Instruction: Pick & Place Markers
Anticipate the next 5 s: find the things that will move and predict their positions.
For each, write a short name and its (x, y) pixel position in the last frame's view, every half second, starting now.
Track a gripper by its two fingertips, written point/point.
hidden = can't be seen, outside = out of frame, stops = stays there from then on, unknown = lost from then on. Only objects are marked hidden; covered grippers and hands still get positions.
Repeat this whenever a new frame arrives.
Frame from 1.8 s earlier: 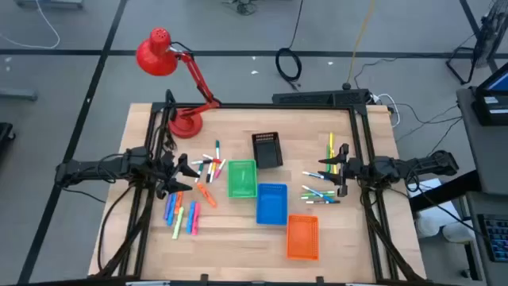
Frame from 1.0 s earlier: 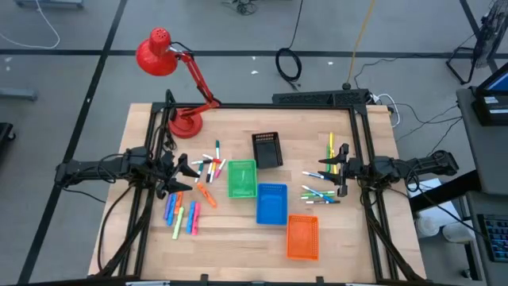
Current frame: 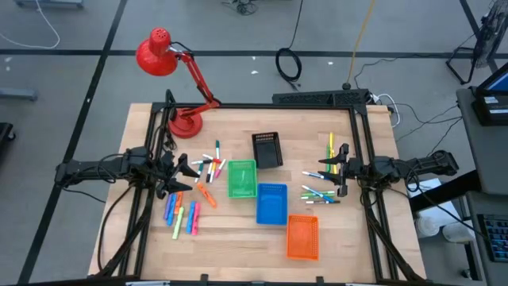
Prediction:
dark blue marker: (317, 176) (317, 176) (317, 176) (317, 176) (317, 176) (317, 176) (317, 176) (316, 175) (310, 178) (304, 197) (306, 220)
robot's right gripper: (319, 171)/(319, 162) (319, 171)/(319, 162) (319, 171)/(319, 162) (320, 171)/(319, 166) (317, 178)/(318, 170) (317, 180)/(320, 172) (316, 176)/(319, 170) (316, 174)/(317, 173) (309, 173)/(309, 172) (302, 198)/(301, 197) (304, 223)/(303, 222)

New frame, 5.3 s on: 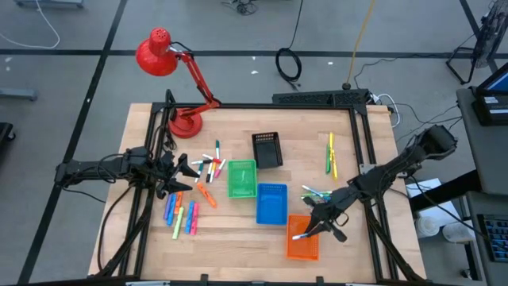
dark blue marker: (308, 234) (313, 242) (306, 245) (302, 239) (303, 238) (300, 240) (294, 243) stops
robot's right gripper: (305, 237)/(304, 236) (310, 245)/(309, 244) (311, 246)/(307, 243) (306, 238)/(304, 235) (329, 230)/(329, 230) (320, 224)/(320, 224) (317, 219)/(317, 219) (312, 193)/(312, 189) (307, 195)/(309, 185) (306, 191)/(308, 184) (307, 191)/(308, 188)

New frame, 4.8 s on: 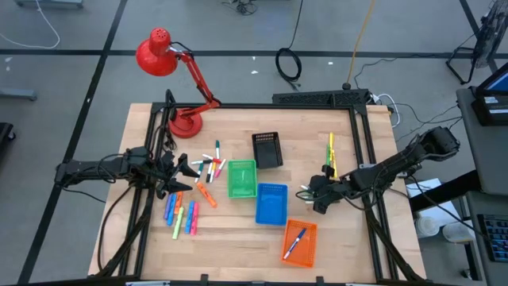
light blue marker: (317, 194) (318, 193) (316, 192) (313, 195) (309, 212) (310, 231) (307, 240) (304, 242) (300, 244) stops
brown marker: (323, 202) (326, 213) (325, 276) (328, 268) (330, 264) (333, 256) (334, 252) hidden hidden hidden hidden
green marker: (318, 193) (319, 204) (314, 227) (317, 224) (319, 222) (323, 217) (326, 213) (334, 210) (342, 208) (349, 205) (354, 203)
green marker: (317, 197) (321, 210) (319, 239) (319, 239) (320, 238) (321, 237) (324, 234) (327, 228) (330, 223) (333, 217) (337, 211)
robot's right gripper: (306, 192)/(308, 187) (308, 190)/(308, 190) (305, 190)/(305, 190) (303, 191)/(303, 190) (299, 215)/(299, 214) (300, 236)/(300, 235) (299, 248)/(298, 246) (302, 250)/(296, 244) (314, 244)/(311, 236) (327, 247)/(327, 239) (326, 244)/(328, 236)

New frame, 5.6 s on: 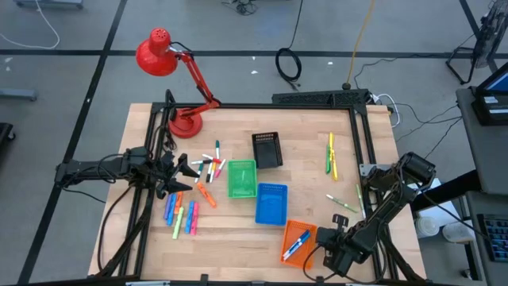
brown marker: hidden hidden hidden (309, 274) (305, 255) (303, 245) (295, 245) (295, 245) hidden (293, 245) (293, 245)
robot's right gripper: (331, 236)/(331, 235) (333, 243)/(333, 242) (322, 264)/(322, 263) (290, 271)/(290, 270) (290, 246)/(290, 245) (292, 248)/(292, 241) (291, 253)/(291, 243) (273, 262)/(273, 261) (278, 234)/(278, 234) (314, 212)/(314, 211) (353, 202)/(361, 197)

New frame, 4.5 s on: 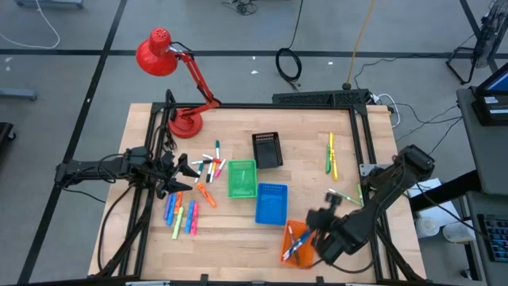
dark blue marker: (295, 243) (295, 243) (295, 243) (295, 243) (295, 243) (301, 228) (296, 229) stops
light blue marker: (297, 246) (297, 246) (297, 246) (297, 246) (297, 246) (302, 230) (298, 231) stops
brown marker: (293, 245) (293, 245) (293, 245) (293, 245) (293, 245) (301, 235) (298, 231) (302, 231) stops
orange basket: (298, 244) (298, 244) (298, 244) (298, 244) (298, 244) (303, 231) (300, 229) stops
robot's right gripper: (314, 212)/(314, 211) (353, 202)/(361, 197) (355, 213)/(362, 209) (346, 233)/(346, 233) (358, 222)/(358, 222) (364, 225)/(364, 225) (358, 221)/(358, 221) (372, 215)/(372, 215) (368, 220)/(368, 220) (363, 222)/(363, 222) (366, 211)/(366, 211)

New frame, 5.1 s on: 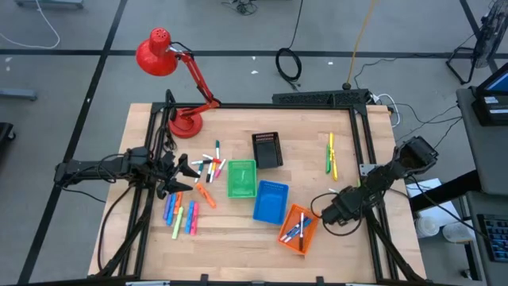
green marker: (360, 195) (359, 186) stops
green marker: (345, 197) (344, 196) (343, 193) hidden hidden hidden hidden hidden hidden (335, 184) hidden
robot's right gripper: (365, 208)/(365, 208) (354, 195)/(354, 195) (348, 185)/(348, 185) (359, 184)/(359, 184) (352, 201)/(352, 201) (353, 206)/(353, 206) (357, 202)/(357, 202) (354, 192)/(354, 192) (344, 183)/(344, 183) (328, 156)/(328, 156) (311, 206)/(311, 206)

